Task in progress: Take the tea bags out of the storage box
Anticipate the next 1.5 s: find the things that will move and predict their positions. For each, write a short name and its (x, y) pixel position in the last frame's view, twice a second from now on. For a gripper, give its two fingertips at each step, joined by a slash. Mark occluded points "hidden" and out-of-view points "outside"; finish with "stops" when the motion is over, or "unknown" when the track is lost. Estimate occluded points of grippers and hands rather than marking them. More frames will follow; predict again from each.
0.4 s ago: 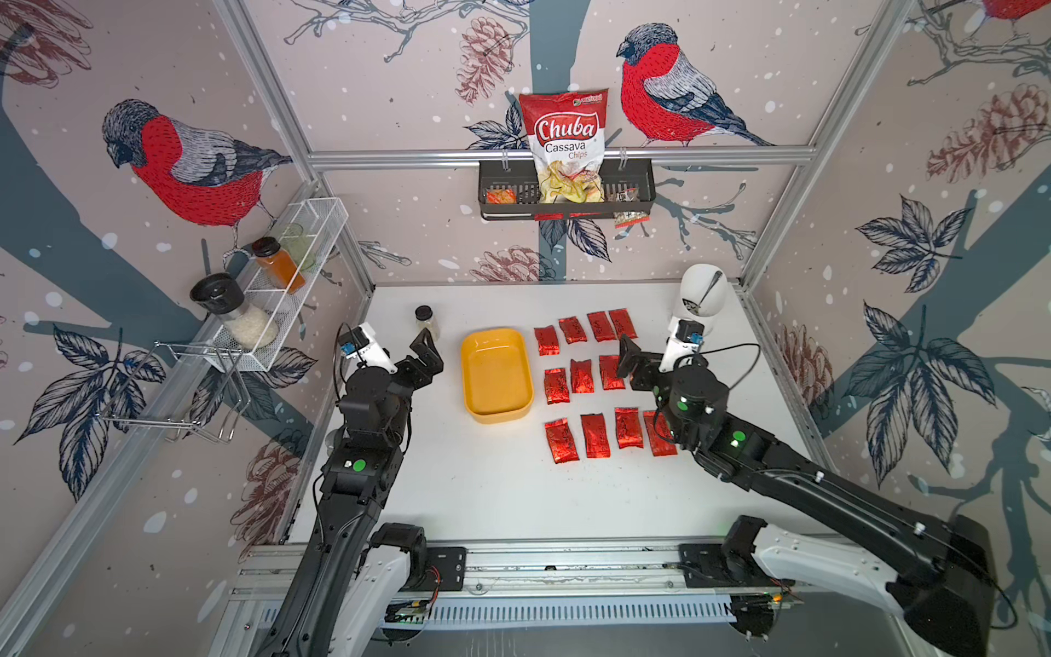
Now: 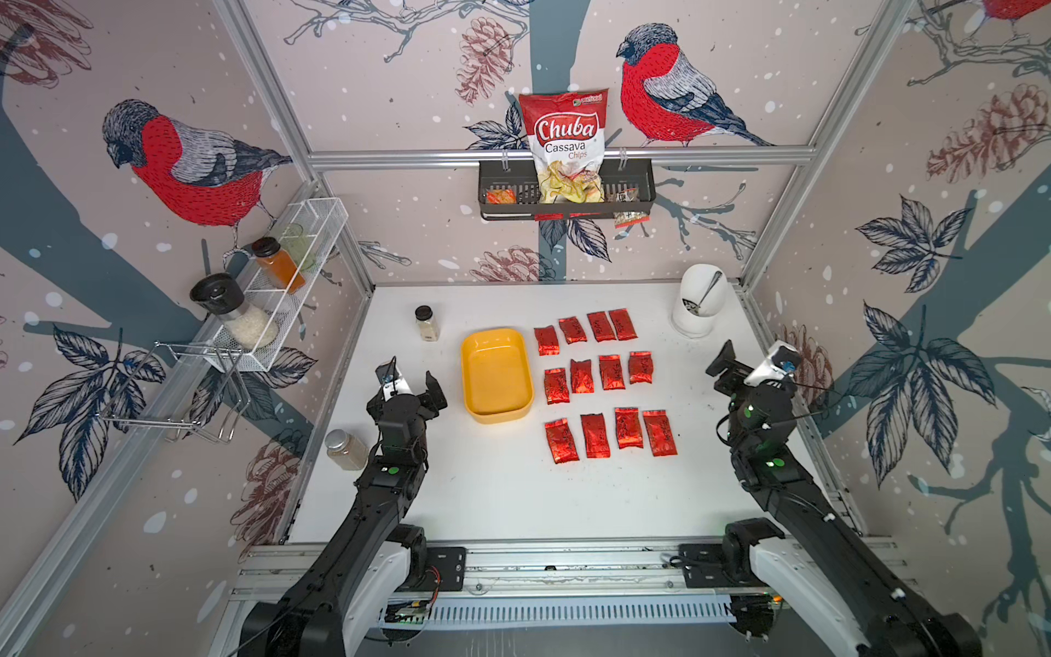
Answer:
robot's left gripper: (387, 388)/(427, 374) (397, 385)/(437, 378) (401, 372)/(440, 366) (401, 371)/(440, 365)
robot's right gripper: (727, 343)/(773, 363) (729, 384)/(770, 406) (706, 360)/(748, 373) (709, 362)/(750, 375)

